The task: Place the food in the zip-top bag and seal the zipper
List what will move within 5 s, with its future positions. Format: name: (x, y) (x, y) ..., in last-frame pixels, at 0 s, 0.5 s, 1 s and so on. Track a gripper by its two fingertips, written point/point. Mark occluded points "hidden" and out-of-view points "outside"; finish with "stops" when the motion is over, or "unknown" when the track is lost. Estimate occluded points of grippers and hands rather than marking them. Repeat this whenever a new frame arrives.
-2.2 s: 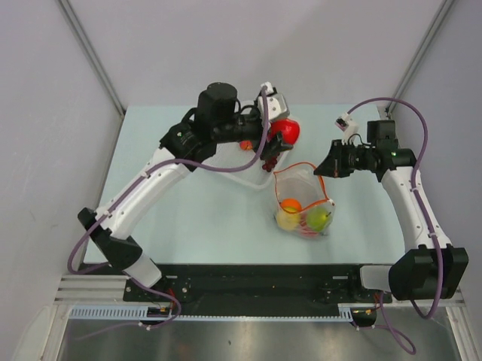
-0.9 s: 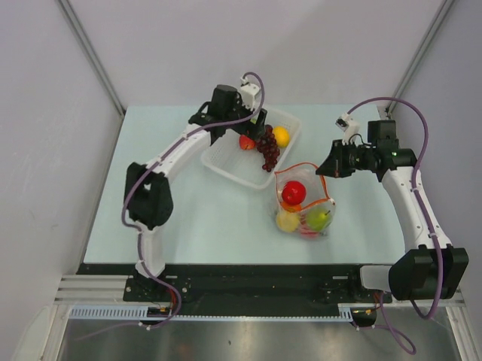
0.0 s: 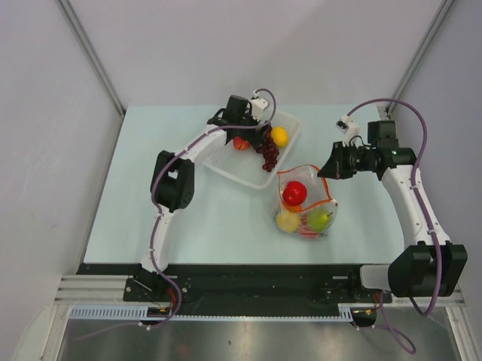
clear zip-top bag with orange zipper: (304, 203) (304, 203) (304, 203) (304, 203) (303, 202) (302, 202) (303, 203) (302, 205) (299, 205) (296, 206) (285, 211)
large red apple: (294, 193) (294, 193) (294, 193) (294, 193) (293, 193) (292, 193) (292, 195) (291, 197) (290, 195) (285, 194) (282, 194)
bunch of purple grapes: (268, 148) (267, 150) (264, 150) (262, 149) (266, 126) (289, 141) (297, 183) (300, 205) (293, 205) (290, 208) (281, 219)
small red tomato: (242, 142) (240, 141) (234, 149) (229, 155) (226, 159) (226, 160) hidden (226, 160) stops
green pear: (319, 220) (319, 220) (319, 220) (319, 220) (318, 220) (317, 220) (317, 220) (317, 222) (315, 224) (312, 225) (301, 228)
pale yellow fruit: (288, 220) (288, 220) (288, 220) (288, 220) (287, 220) (286, 221) (286, 221) (286, 222) (285, 222) (281, 222) (268, 228)
pinkish-red fruit: (308, 228) (308, 228) (308, 228) (308, 228) (308, 228) (307, 228) (307, 228) (307, 229) (306, 230) (303, 232) (292, 237)
robot's left gripper: (245, 128)/(262, 141) (254, 130)/(270, 140) (253, 142)/(261, 148) (256, 145)/(256, 145) (258, 118)/(258, 118) (274, 121)/(274, 121) (289, 169)/(289, 169) (303, 189)/(303, 190) (275, 164)/(277, 192) (281, 209)/(269, 232) (281, 211)/(281, 211)
robot's right gripper: (319, 174)/(319, 174) (319, 174)/(319, 174) (318, 174)/(318, 174) (318, 174)/(318, 174) (316, 174)/(316, 174) (313, 174)/(313, 174) (314, 174)/(314, 174) (312, 176)/(312, 176) (311, 179)/(311, 179) (308, 180)/(308, 180) (289, 179)/(289, 179)

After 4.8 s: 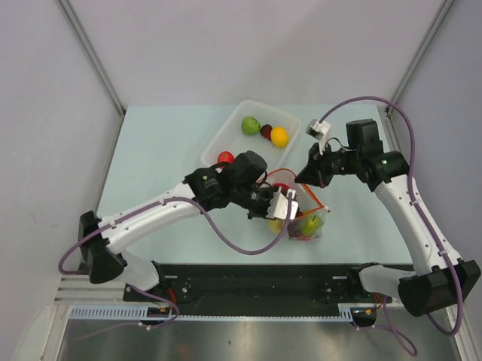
clear zip-top bag with orange zipper: (295, 206) (273, 213) (270, 209) (267, 205) (267, 204) (266, 203) (261, 205) (258, 209) (259, 213) (259, 216) (260, 218)
large red apple: (282, 194) hidden hidden (252, 193) (251, 192) (250, 191) (248, 195) (246, 200) (246, 207) (246, 211) (247, 212)
bunch of purple grapes: (289, 213) (272, 222) (268, 214) (263, 207) (263, 207) (263, 206) (259, 207) (257, 213) (259, 217) (259, 220) (256, 225)
green pear: (310, 225) (289, 226) (285, 216) (283, 212) (282, 210) (282, 209) (282, 210) (283, 211) (282, 210) (281, 209) (281, 206)
pale yellow fruit: (278, 223) (258, 230) (257, 223) (255, 221) (254, 220) (254, 219) (255, 221) (260, 223) hidden hidden hidden
pinkish-red fruit: (301, 232) (281, 237) (278, 227) (278, 223) (278, 222) (277, 222) (277, 222) hidden hidden hidden hidden
robot's left gripper: (282, 215)/(282, 215) (260, 221)/(260, 221) (259, 213)/(259, 213) (256, 206)/(256, 206) (255, 205)/(255, 205) (255, 203)/(255, 203) (257, 185)/(261, 198) (290, 183)/(291, 203) (296, 190)/(297, 205) (284, 194)/(286, 210) (277, 199)/(277, 199)
robot's right gripper: (295, 179)/(295, 179) (266, 190)/(266, 190) (278, 189)/(285, 170) (301, 210)/(309, 193) (296, 206)/(303, 192) (294, 197)/(294, 197) (294, 199)/(294, 199) (295, 200)/(295, 200) (295, 200)/(295, 200) (296, 200)/(296, 200) (292, 210)/(297, 198)

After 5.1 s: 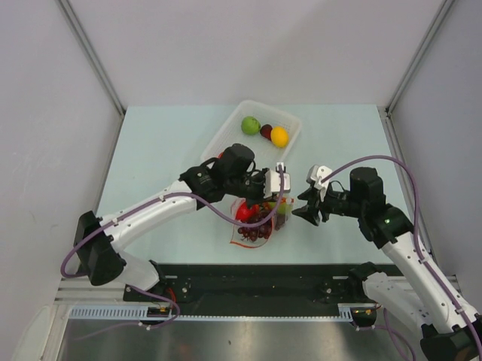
clear zip-top bag with orange zipper: (260, 219) (258, 222) (256, 222) (254, 222) (254, 222) (255, 223) (260, 221) (260, 218) (258, 216) (260, 217) (270, 214)
large red apple: (247, 212) (247, 213) (246, 213) (245, 211) (246, 210) (248, 211) (250, 214) (251, 212) (251, 208) (253, 208) (262, 204)
bunch of purple grapes: (256, 226) (254, 230) (252, 230) (250, 229) (251, 227) (252, 228) (259, 227) (259, 225) (257, 222) (261, 223) (265, 218)
green pear: (280, 206) (279, 207) (278, 209) (279, 215) (281, 218) (282, 218) (284, 214) (283, 212) (281, 210) (283, 210) (291, 209)
pinkish-red fruit: hidden hidden hidden hidden hidden hidden hidden hidden (285, 223) (288, 221) (295, 222)
robot's left gripper: (277, 200)/(277, 200) (275, 207)/(275, 207) (273, 205)/(273, 205) (278, 191)/(276, 210) (288, 203)/(287, 215) (285, 209)/(285, 209) (268, 209)/(268, 209) (250, 209)/(250, 209) (269, 203)/(269, 203) (271, 205)/(271, 205) (258, 201)/(258, 203)
robot's right gripper: (292, 211)/(297, 198) (289, 216)/(292, 200) (283, 210)/(283, 210) (283, 214)/(283, 214) (283, 213)/(283, 213) (286, 213)/(286, 213) (294, 204)/(294, 204) (297, 205)/(305, 192) (281, 214)/(285, 190) (279, 202)/(279, 202) (286, 199)/(286, 199)

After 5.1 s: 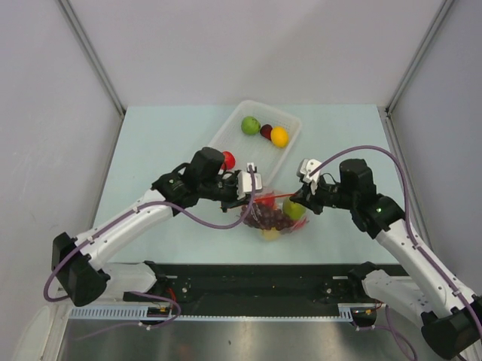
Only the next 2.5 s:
clear zip-top bag with orange zipper: (273, 213) (276, 211) (275, 208) (274, 201) (273, 221) (273, 245)
large red apple: (265, 202) (270, 201) (269, 196) (269, 188) (267, 212) (264, 241)
bunch of purple grapes: (267, 217) (270, 215) (269, 210) (270, 205) hidden hidden
green pear: (294, 209) (299, 210) (298, 207) (298, 200) (296, 223) (294, 248)
pale yellow fruit: (270, 231) (271, 229) (269, 225) (270, 218) hidden hidden
pinkish-red fruit: (297, 222) (299, 225) (296, 222) (297, 215) (292, 220) (287, 224)
robot's left gripper: (252, 200)/(252, 202) (231, 199)/(231, 200) (227, 192)/(228, 193) (228, 183)/(228, 183) (224, 222)/(224, 223) (224, 232)/(223, 253)
robot's right gripper: (291, 197)/(291, 197) (301, 199)/(301, 199) (300, 194)/(300, 194) (302, 182)/(302, 182) (292, 243)/(292, 243) (298, 261)/(295, 231)

